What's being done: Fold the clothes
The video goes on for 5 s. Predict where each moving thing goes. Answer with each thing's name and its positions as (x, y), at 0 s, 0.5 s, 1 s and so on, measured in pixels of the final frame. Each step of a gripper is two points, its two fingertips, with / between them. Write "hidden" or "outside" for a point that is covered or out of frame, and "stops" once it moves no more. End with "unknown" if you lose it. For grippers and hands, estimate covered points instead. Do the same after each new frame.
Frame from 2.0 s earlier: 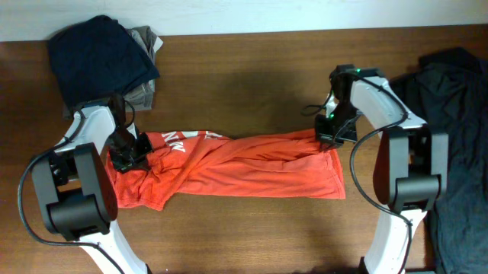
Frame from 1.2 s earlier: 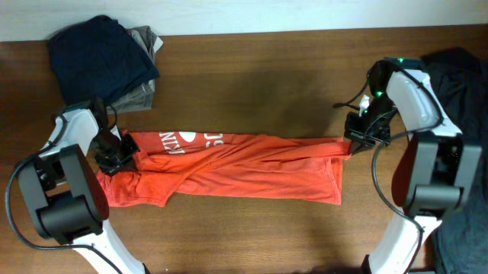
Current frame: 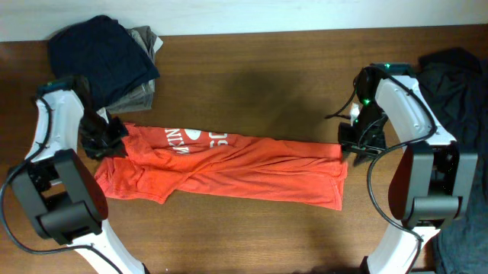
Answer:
red T-shirt with white lettering: (221, 165) (221, 165) (221, 165) (237, 158) (241, 152) (242, 151) (242, 151) (241, 149) stops
robot's left gripper: (127, 156)/(128, 156) (154, 158)/(160, 156) (171, 168)/(172, 167) (165, 169)/(178, 166) (154, 161)/(171, 155) (136, 138)/(151, 132) (169, 144)/(169, 144) (157, 141)/(157, 141) (148, 137)/(148, 137) (128, 141)/(128, 141) (90, 126)/(125, 108)
robot's right gripper: (341, 163)/(353, 165) (320, 157)/(322, 157) (304, 172)/(304, 173) (317, 159)/(318, 159) (333, 142)/(334, 142) (340, 115)/(340, 115) (320, 132)/(320, 132) (335, 141)/(335, 141) (337, 142)/(337, 142) (338, 142)/(338, 142) (358, 119)/(379, 125)

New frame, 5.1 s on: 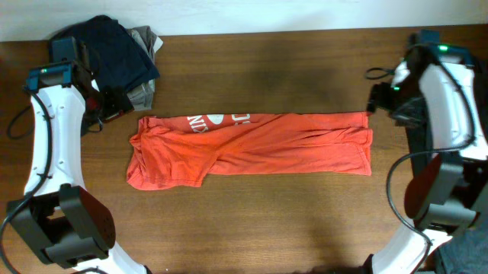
red T-shirt with white lettering: (244, 147) (244, 147) (244, 147) (244, 147) (257, 147) (271, 147) (258, 148) stops
robot's right gripper: (369, 114)/(397, 124) (370, 129)/(395, 139) (355, 138)/(378, 149) (336, 142)/(346, 146) (362, 149)/(362, 150) (374, 137)/(375, 137) (330, 139)/(343, 138) (327, 128)/(346, 128) (361, 108)/(364, 109) (325, 134)/(326, 134) (311, 130)/(322, 132)

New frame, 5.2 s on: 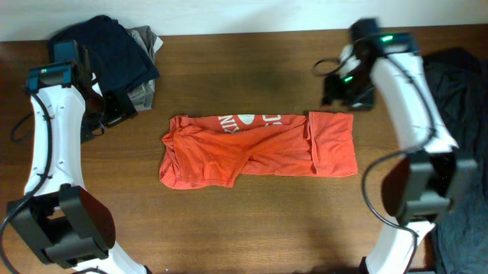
red T-shirt with white lettering: (256, 148) (256, 148) (256, 148) (256, 148) (256, 148) (254, 148) (249, 149) (245, 150) stops
robot's right gripper: (326, 103)/(351, 107) (357, 128)/(377, 137) (334, 142)/(349, 149) (331, 145)/(337, 148) (340, 147)/(340, 147) (352, 140)/(353, 140) (331, 136)/(331, 136) (303, 139)/(304, 139) (286, 148)/(295, 146) (303, 117)/(304, 117) (281, 127)/(281, 127)

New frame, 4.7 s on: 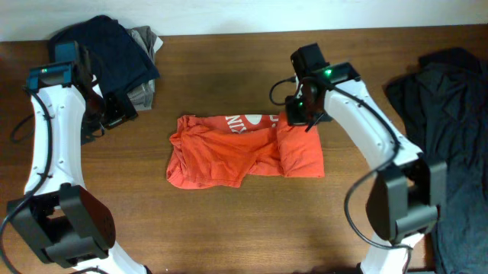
red T-shirt with white lettering: (243, 150) (243, 150) (243, 150) (243, 150) (243, 150) (243, 150) (243, 150) (243, 150) (249, 149) (234, 153) (213, 152)
robot's left gripper: (96, 139)/(132, 120) (96, 139)/(132, 120) (96, 139)/(132, 120) (96, 140)/(132, 122) (115, 140)/(148, 124) (153, 161)/(179, 148) (170, 159)/(195, 149) (181, 158)/(196, 151) (203, 160)/(204, 160) (181, 164)/(183, 164) (125, 149)/(127, 148)
robot's right gripper: (297, 120)/(297, 120) (277, 126)/(277, 126) (291, 121)/(294, 121) (288, 159)/(291, 159) (279, 150)/(300, 151) (280, 137)/(315, 135) (275, 144)/(309, 140) (269, 160)/(310, 146) (285, 166)/(328, 150) (294, 166)/(338, 151) (295, 163)/(339, 149)

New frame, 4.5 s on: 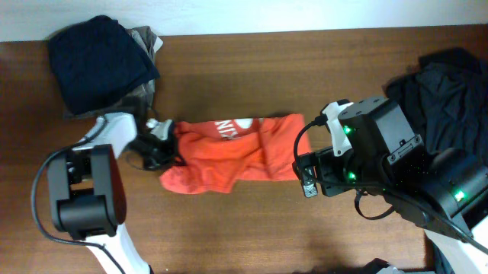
red T-shirt with white lettering: (234, 153) (213, 152) (192, 151) (193, 152) (198, 153) (200, 152) (200, 151) (200, 150) stops
robot's left gripper: (181, 164)/(183, 164) (125, 149)/(127, 148) (145, 132)/(147, 131) (177, 133)/(179, 133) (195, 140)/(197, 140) (199, 138)/(221, 139) (204, 121)/(227, 122) (206, 116)/(222, 115) (232, 123)/(240, 123) (245, 135)/(252, 135) (184, 121)/(206, 119)
robot's right gripper: (294, 166)/(338, 151) (295, 163)/(339, 149) (289, 160)/(333, 147) (289, 160)/(333, 147) (289, 160)/(333, 147) (289, 160)/(333, 147) (289, 160)/(332, 147) (287, 161)/(330, 148) stops

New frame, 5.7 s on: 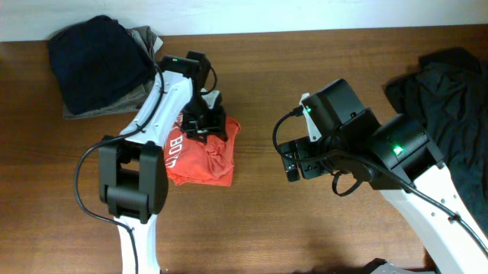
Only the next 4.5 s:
red T-shirt with white lettering: (201, 148) (201, 148) (201, 148) (201, 148) (205, 148) (212, 147) (215, 149) (217, 150) (222, 155) (224, 158)
robot's left gripper: (210, 141)/(227, 139) (248, 152)/(261, 154) (221, 125)/(238, 125) (208, 113)/(224, 110) (235, 123)/(248, 121) (259, 145)/(270, 146) (232, 151)/(248, 154) (211, 156)/(226, 160) (242, 180)/(252, 182) (265, 162)/(275, 164)

